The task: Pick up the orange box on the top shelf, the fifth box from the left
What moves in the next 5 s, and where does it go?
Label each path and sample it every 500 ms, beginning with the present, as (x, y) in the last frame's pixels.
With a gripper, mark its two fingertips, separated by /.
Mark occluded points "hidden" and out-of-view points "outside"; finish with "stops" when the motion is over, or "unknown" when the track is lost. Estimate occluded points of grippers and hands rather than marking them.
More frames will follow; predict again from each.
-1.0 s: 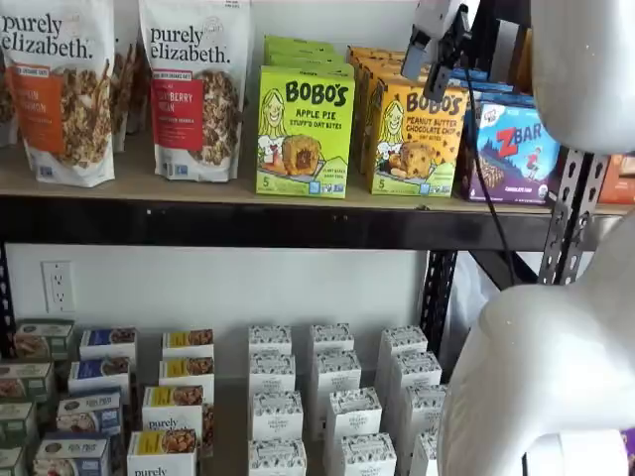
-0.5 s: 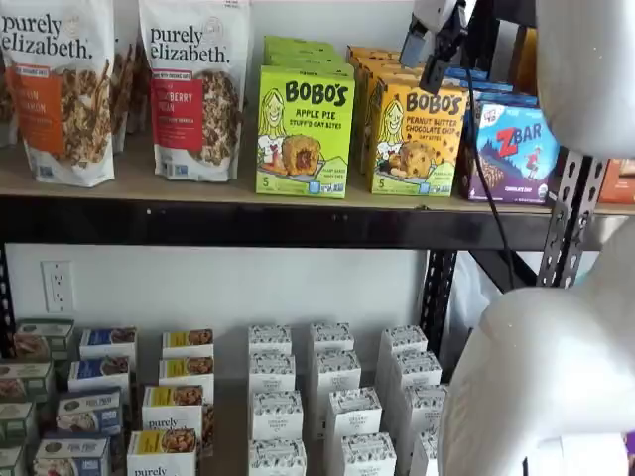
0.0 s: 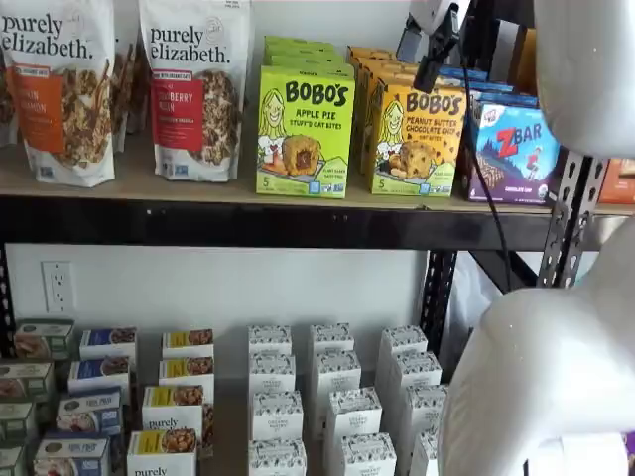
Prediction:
robot gripper: (422, 89)/(403, 60) (418, 100)/(400, 68) (415, 111)/(398, 76) (412, 121)/(397, 84) (414, 128)/(400, 91) (414, 132)/(403, 98) (414, 132)/(404, 106) (412, 131)/(406, 116) stops

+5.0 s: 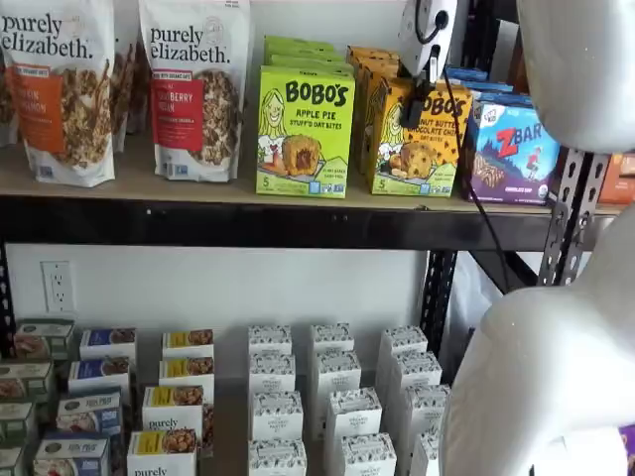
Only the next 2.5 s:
orange Bobo's peanut butter chocolate chip box: (419, 137) (424, 131) (428, 122) (437, 119) (451, 130) (461, 145)
robot gripper: (409, 127)/(405, 117) (415, 121)/(410, 111) (418, 108)/(413, 99) (429, 104)/(422, 95) (442, 117)/(435, 107) (452, 132)/(444, 121)

